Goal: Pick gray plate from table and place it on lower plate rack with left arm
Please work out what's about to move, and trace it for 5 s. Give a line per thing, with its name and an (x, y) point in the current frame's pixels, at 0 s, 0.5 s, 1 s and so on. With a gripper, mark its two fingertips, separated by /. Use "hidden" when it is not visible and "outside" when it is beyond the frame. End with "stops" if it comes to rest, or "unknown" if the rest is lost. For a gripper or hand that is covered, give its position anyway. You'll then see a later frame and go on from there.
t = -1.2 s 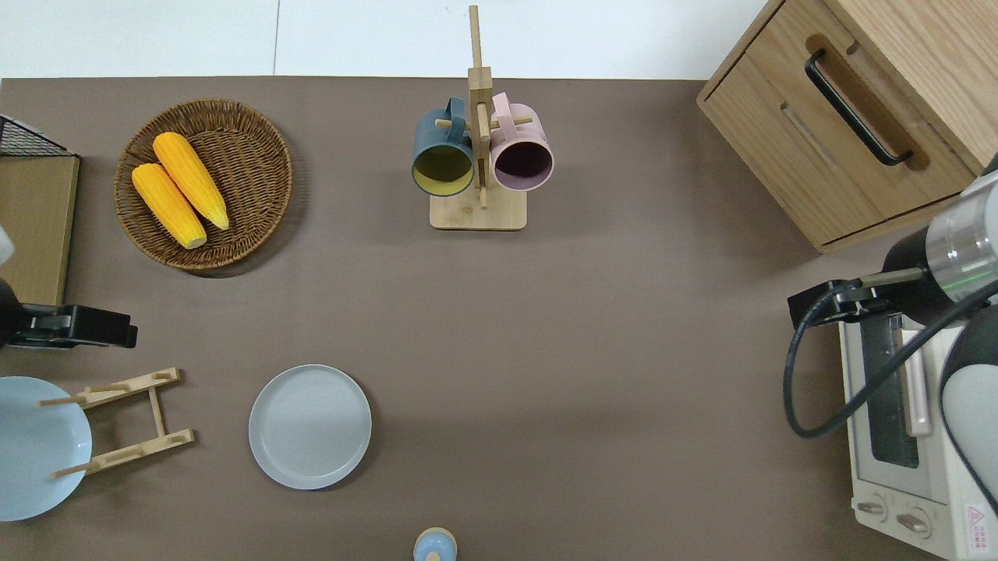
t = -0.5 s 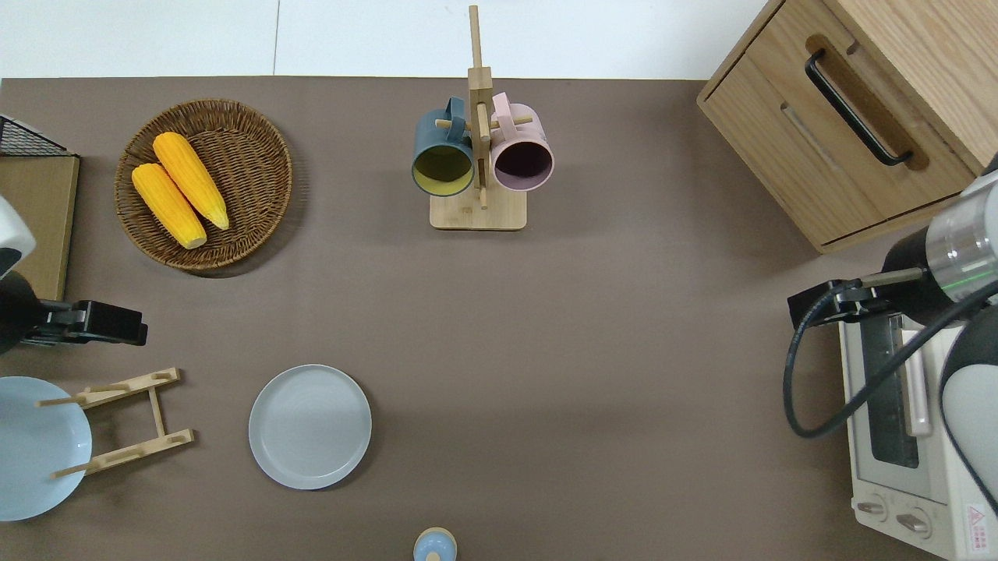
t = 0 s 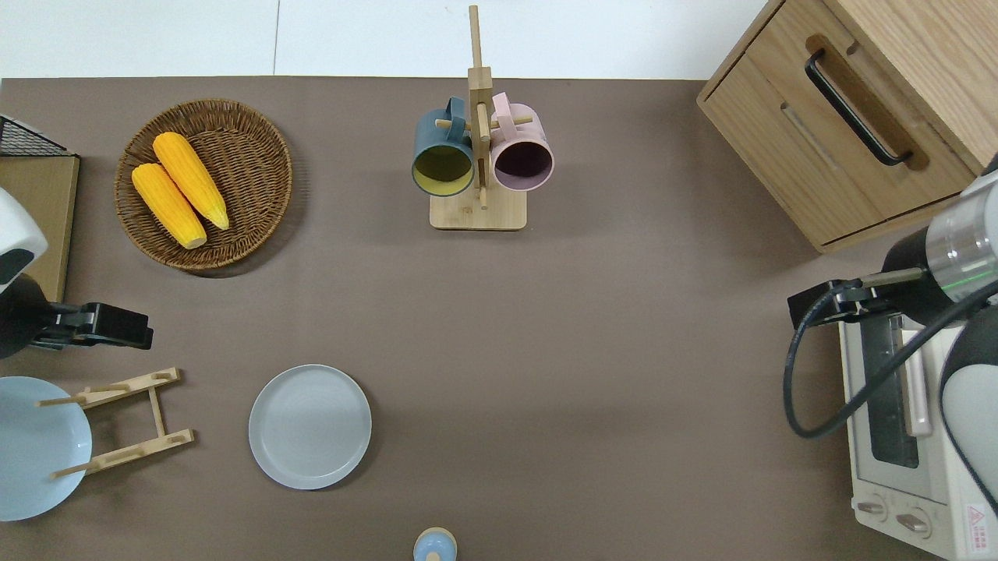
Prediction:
gray plate: (310, 427) (310, 427) (310, 427) (310, 427) (310, 427) (310, 427) (313, 425) (314, 418) (306, 405) (286, 393) (249, 394)
robot's left gripper: (158, 356)/(78, 358) (179, 361)/(104, 363) (216, 377)/(150, 380) (255, 400)/(196, 404) (275, 418)/(218, 420) (284, 419)/(233, 420) (264, 418)/(256, 418) (259, 414)/(257, 414) (242, 398)/(240, 398) (212, 385)/(209, 385) (183, 391)/(180, 391)

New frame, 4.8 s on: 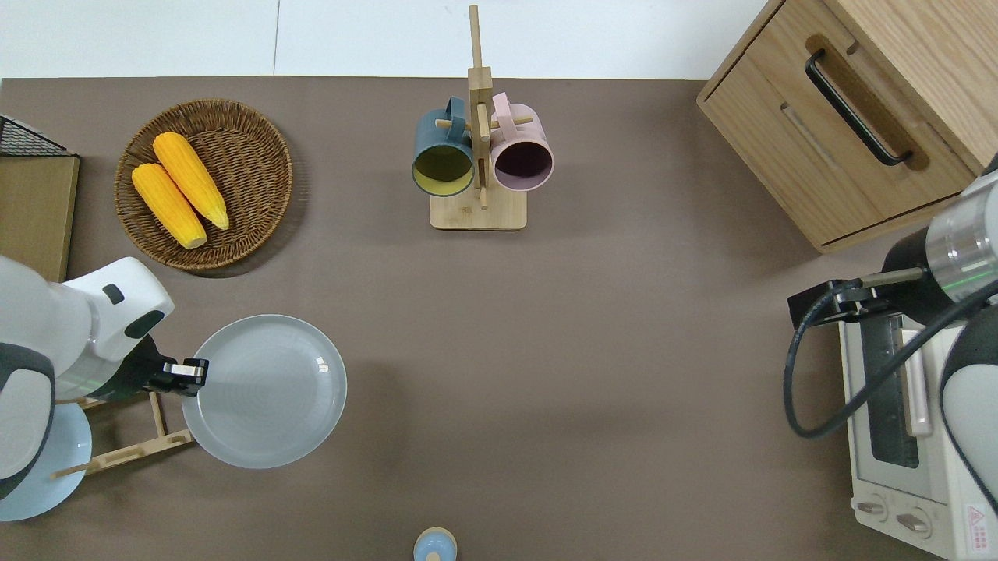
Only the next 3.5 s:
gray plate: (264, 391) (228, 399) (204, 405) (168, 415) (132, 424) (104, 431) (108, 429) (111, 427)
robot's left gripper: (193, 388)/(190, 388) (140, 402)/(137, 402) (35, 417)/(31, 417) outside outside (43, 417)/(39, 416) (73, 418)/(19, 414) (109, 411)/(18, 409)

